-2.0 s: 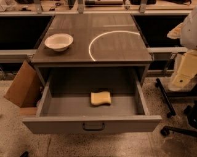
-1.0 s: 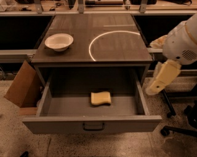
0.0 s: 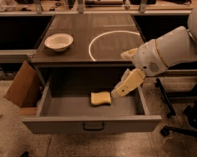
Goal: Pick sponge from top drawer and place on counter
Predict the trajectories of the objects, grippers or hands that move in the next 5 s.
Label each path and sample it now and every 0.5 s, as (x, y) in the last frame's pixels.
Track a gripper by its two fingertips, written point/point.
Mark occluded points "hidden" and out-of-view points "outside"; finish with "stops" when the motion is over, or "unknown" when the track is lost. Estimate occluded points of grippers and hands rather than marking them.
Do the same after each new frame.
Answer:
robot gripper: (114, 95)/(121, 55) (106, 106)/(115, 70) (103, 108)/(112, 75) (102, 107)/(111, 75) (101, 106)/(110, 76) (100, 105)/(107, 75) (98, 105)/(104, 75) (99, 107)/(104, 78) (100, 110)/(103, 80) (100, 110)/(102, 83) (100, 106)/(102, 87)

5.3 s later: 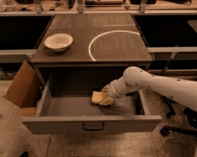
yellow sponge: (101, 98) (109, 94) (113, 90) (116, 84) (120, 71) (124, 59) (122, 47) (118, 36) (112, 31) (110, 32) (109, 35)
robot gripper: (100, 104)/(101, 90) (108, 100)/(108, 85) (112, 97)/(112, 82) (114, 90)/(115, 76) (118, 79)/(119, 63) (122, 67)/(122, 50) (120, 54)/(121, 39) (116, 42)/(118, 27) (110, 38)/(114, 24) (107, 37)/(112, 25) (106, 39)/(112, 26)

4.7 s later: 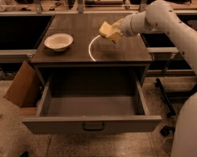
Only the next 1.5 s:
yellow sponge: (109, 32) (109, 36) (109, 40) (110, 43)
robot gripper: (106, 37)/(111, 25) (106, 39)/(113, 26) (107, 41)/(115, 26) (107, 42)/(116, 26)

